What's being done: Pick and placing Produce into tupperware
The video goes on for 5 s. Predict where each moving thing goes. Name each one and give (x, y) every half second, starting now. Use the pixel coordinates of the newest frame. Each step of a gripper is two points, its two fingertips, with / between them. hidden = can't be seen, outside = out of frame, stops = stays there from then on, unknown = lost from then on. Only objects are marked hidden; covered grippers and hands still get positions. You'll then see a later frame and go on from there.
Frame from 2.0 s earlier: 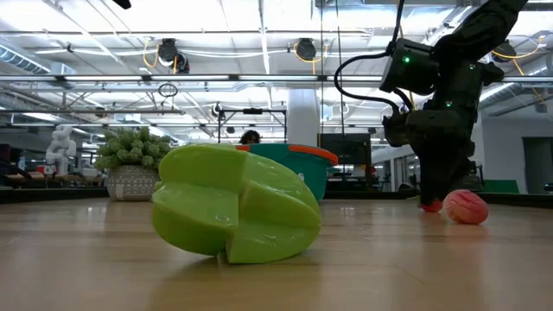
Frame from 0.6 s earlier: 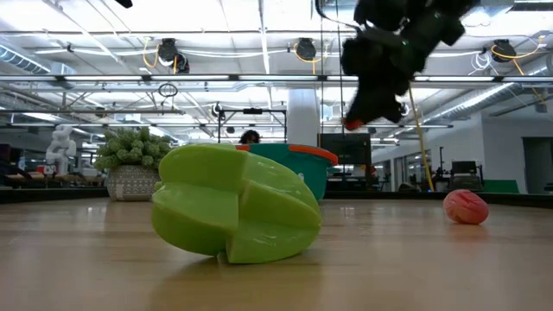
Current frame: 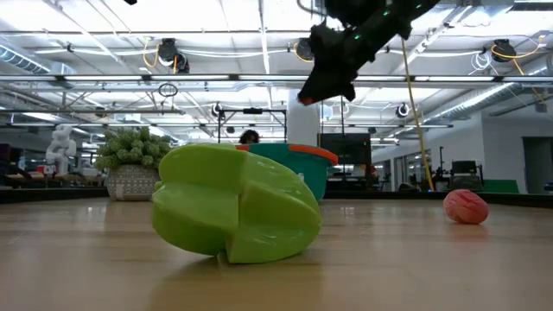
robot's right gripper: (300, 96)/(303, 101) (279, 132)/(283, 135) (296, 151)/(300, 153) (300, 158)/(303, 160) (293, 160)/(296, 163) (292, 161)/(296, 164) (283, 154)/(289, 157) (272, 88)/(275, 96) (279, 33)/(274, 52) (296, 82)/(281, 112) (294, 10)/(269, 65)

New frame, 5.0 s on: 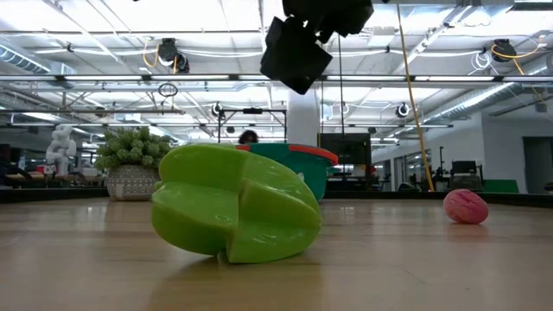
robot's right gripper: (294, 10)/(269, 65) (272, 55)/(249, 107) (270, 40)/(245, 99) outside/(202, 46) outside/(211, 56) (232, 48)/(224, 102) (265, 63)/(252, 121) (255, 135)/(244, 179) (249, 141)/(241, 185) (246, 174)/(241, 218) (236, 171)/(233, 214)

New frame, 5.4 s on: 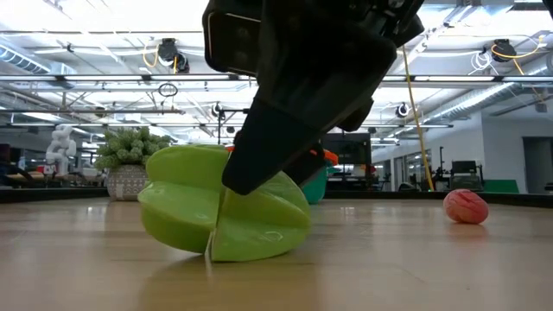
green starfruit: (224, 203) (220, 201) (216, 200) (215, 198) (221, 196) (230, 193) (246, 191) (255, 190) (272, 189) (290, 187) (300, 168)
robot's right gripper: (234, 171)/(232, 213) (233, 172)/(232, 212) (233, 175)/(232, 210) (228, 185)/(231, 208) (240, 202)/(244, 218) (263, 223)/(269, 231) (302, 241)/(305, 244) (319, 247)/(320, 247) (316, 242)/(318, 243) (314, 191)/(317, 192) (310, 180)/(313, 182)

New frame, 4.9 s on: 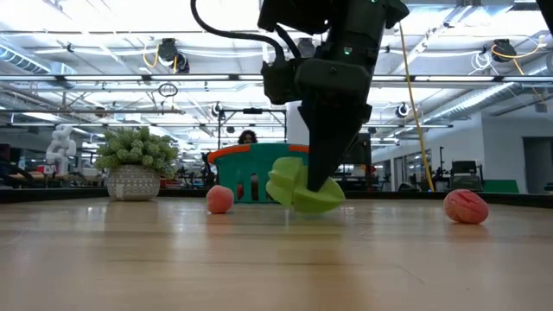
green starfruit: (305, 186) (281, 96) (276, 77) (274, 122) (283, 153) (290, 164) (293, 172) (291, 177) stops
robot's right gripper: (312, 186)/(316, 187) (289, 96)/(293, 102) (278, 77)/(283, 81) (274, 118)/(280, 122) (289, 154)/(294, 157) (292, 154)/(297, 158) (291, 163)/(296, 166) (287, 161)/(295, 167) (273, 117)/(282, 126) (332, 49)/(334, 70) (425, 135)/(431, 150)

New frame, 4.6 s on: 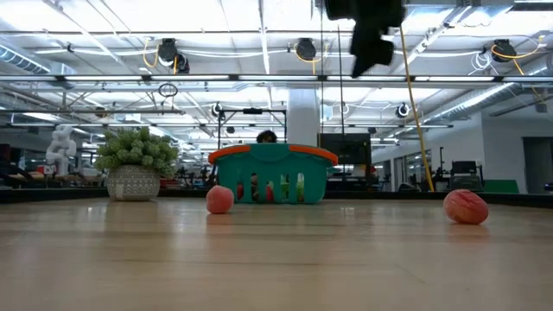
wrinkled pink fruit: (466, 206) (466, 206) (466, 206) (466, 206) (466, 207) (469, 207) (472, 207) (380, 149) (289, 80) (288, 116) (281, 152)
robot's right gripper: (348, 52)/(351, 74) (431, 151)/(437, 167) (435, 166)/(445, 187) (440, 175)/(448, 194) (455, 209)/(461, 224) (470, 227)/(474, 236) (466, 224)/(467, 229) (367, 148)/(370, 160) (280, 76)/(282, 85) (283, 103)/(286, 109) (272, 140)/(275, 146)

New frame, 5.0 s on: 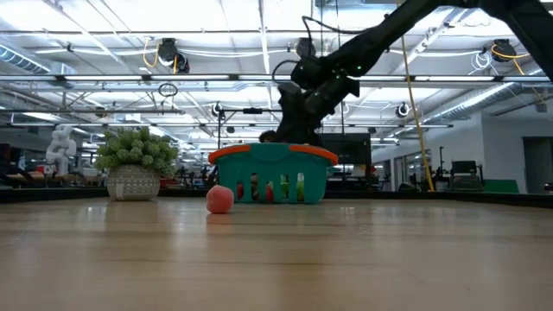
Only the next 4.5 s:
wrinkled pink fruit: (281, 152) (290, 168) (290, 169) (286, 188) stops
robot's left gripper: outside outside outside outside outside (183, 41)/(182, 21) (195, 110)/(205, 102) (193, 114)/(207, 105) (191, 121)/(208, 99) (209, 166)/(231, 150)
robot's right gripper: (272, 140)/(275, 146) (282, 153)/(286, 158) (282, 154)/(286, 159) (279, 151)/(285, 160) (260, 99)/(264, 109) outside outside outside stops

